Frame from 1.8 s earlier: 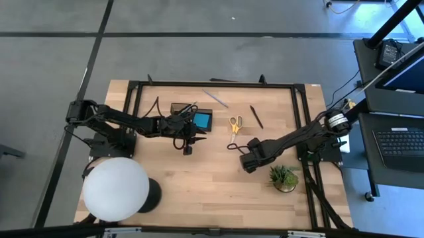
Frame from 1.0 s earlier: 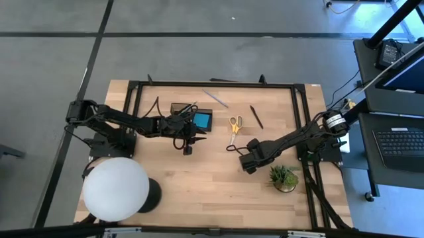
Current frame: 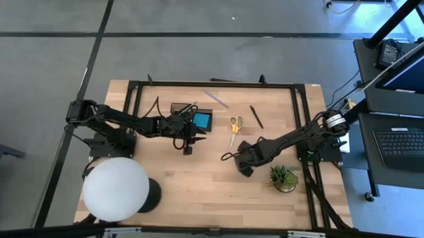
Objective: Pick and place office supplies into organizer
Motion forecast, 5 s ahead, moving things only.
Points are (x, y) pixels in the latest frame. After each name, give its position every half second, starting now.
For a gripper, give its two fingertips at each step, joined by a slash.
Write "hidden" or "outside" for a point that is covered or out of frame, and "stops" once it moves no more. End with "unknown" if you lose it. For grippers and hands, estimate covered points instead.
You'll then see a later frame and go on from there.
robot's left gripper: (206, 134)/(206, 138) (206, 134)/(206, 138) (206, 135)/(206, 138) (206, 135)/(206, 138) (206, 135)/(205, 138) (206, 135)/(205, 138) (206, 135)/(205, 138) (205, 135)/(205, 139) (196, 130)/(196, 134) (185, 130)/(185, 134) (184, 131)/(184, 134)
robot's right gripper: (249, 157)/(250, 156) (239, 154)/(240, 154) (244, 154)/(247, 150) (243, 157)/(247, 152) (244, 159)/(248, 154) (245, 158)/(247, 156) (246, 155)/(246, 155) (236, 149)/(236, 149) (210, 133)/(210, 133) (196, 123)/(196, 123) (191, 120)/(191, 120)

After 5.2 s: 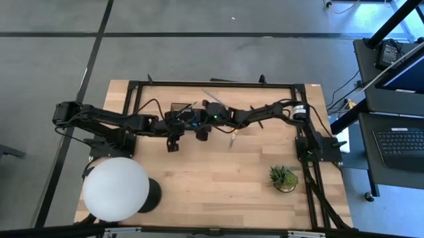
robot's right gripper: (188, 120)/(188, 120) (185, 119)/(185, 119) (188, 120)/(188, 120) (187, 121)/(188, 118) (207, 122)/(208, 118) (220, 105)/(222, 101) (222, 104)/(224, 101) (224, 103)/(226, 100) (223, 103)/(226, 99) stops

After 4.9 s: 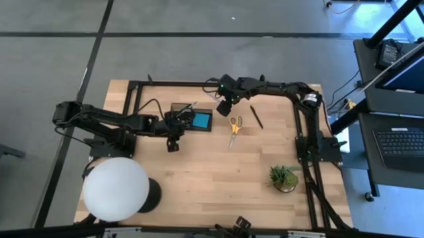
robot's right gripper: (223, 105)/(227, 100) (224, 109)/(228, 105) (225, 110)/(228, 106) (228, 109)/(229, 108) (229, 109)/(229, 108) (232, 112)/(232, 111) (232, 114)/(232, 114) (233, 116)/(233, 115) (232, 115)/(232, 114) (229, 114)/(230, 113) (228, 113)/(229, 109)

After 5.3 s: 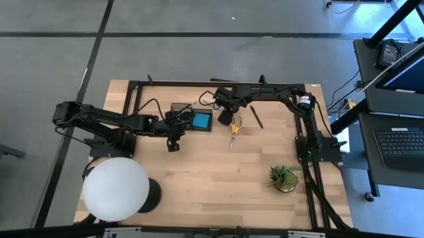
light blue pen: (215, 106) (215, 107) (215, 108) (216, 115) (218, 123) (220, 134) (220, 145) (211, 151) (200, 150) stops
yellow-handled scissors: (235, 130) (235, 130) (235, 131) (237, 138) (239, 145) (239, 152) (239, 157) stops
robot's left gripper: (185, 130)/(185, 134) (185, 130)/(185, 134) (185, 130)/(185, 134) (185, 130)/(185, 134) (185, 130)/(185, 134) (185, 130)/(185, 134) (186, 130)/(186, 133) (187, 137)/(187, 141) (187, 148)/(187, 151) stops
robot's right gripper: (226, 114)/(229, 109) (227, 117)/(230, 112) (228, 118)/(229, 117) (233, 126)/(233, 126) (238, 136)/(238, 136) (246, 144)/(246, 143) (247, 149)/(247, 148) (231, 158)/(231, 157) (219, 153)/(219, 152) stops

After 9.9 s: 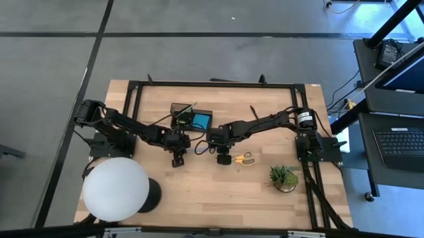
light blue pen: (197, 150) (196, 149) (197, 139) (197, 127) (195, 114) (193, 101) (188, 106) stops
robot's left gripper: (184, 154)/(184, 154) (184, 151)/(184, 152) (184, 144)/(184, 148) (178, 141)/(178, 145) (174, 142)/(174, 146) stops
robot's right gripper: (220, 152)/(220, 149) (219, 150)/(219, 149) (222, 142)/(222, 141) (224, 122)/(224, 121) (220, 97)/(220, 96) (211, 93)/(210, 92) (206, 94)/(206, 93) (203, 96)/(202, 95) stops

